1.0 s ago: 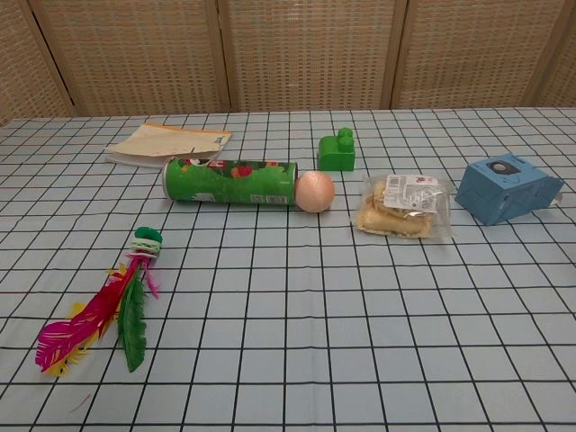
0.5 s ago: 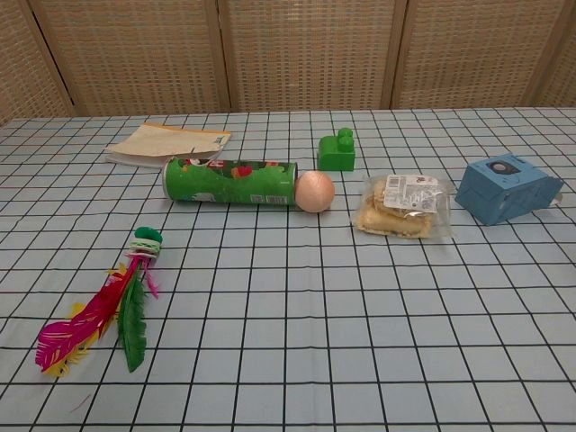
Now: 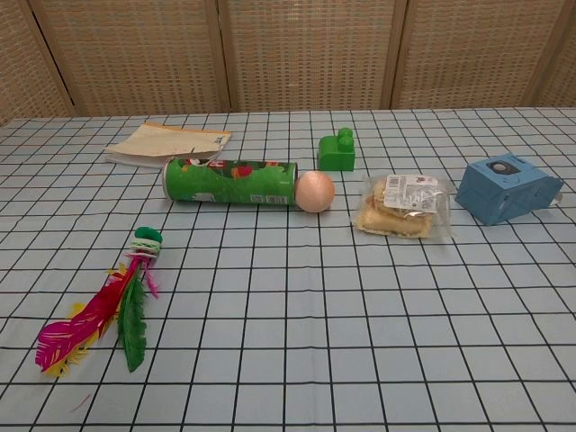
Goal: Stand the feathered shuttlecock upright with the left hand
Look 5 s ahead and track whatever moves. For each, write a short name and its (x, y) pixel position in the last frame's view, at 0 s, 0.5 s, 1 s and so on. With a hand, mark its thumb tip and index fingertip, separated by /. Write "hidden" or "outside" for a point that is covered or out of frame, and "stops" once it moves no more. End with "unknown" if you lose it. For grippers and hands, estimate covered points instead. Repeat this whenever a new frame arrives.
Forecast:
feathered shuttlecock: (106, 308) (106, 308) (106, 308) (106, 308) (106, 308) (106, 308) (106, 308) (107, 308) (107, 301) (105, 282) (109, 251)
black and silver robot hand: outside outside (1, 268)/(44, 229) (0, 305)/(27, 281) (4, 328)/(31, 312) (24, 343)/(56, 324) (43, 356)/(81, 344) (46, 355)/(73, 348) (46, 344)/(69, 339) (45, 312)/(69, 309) (59, 263)/(79, 259)

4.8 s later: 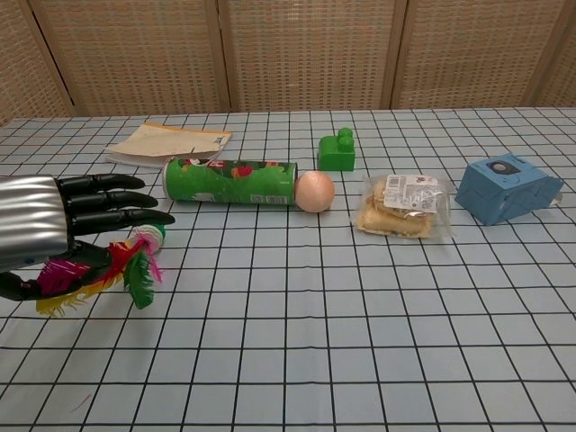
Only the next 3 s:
feathered shuttlecock: (104, 269) (115, 223) (125, 187) (136, 179) (136, 183) stops
black and silver robot hand: (49, 289)/(71, 287) (75, 223)/(92, 216) (88, 183)/(107, 167) (101, 141)/(115, 125) (99, 143)/(113, 128) (97, 146)/(111, 131) (97, 152)/(111, 137)

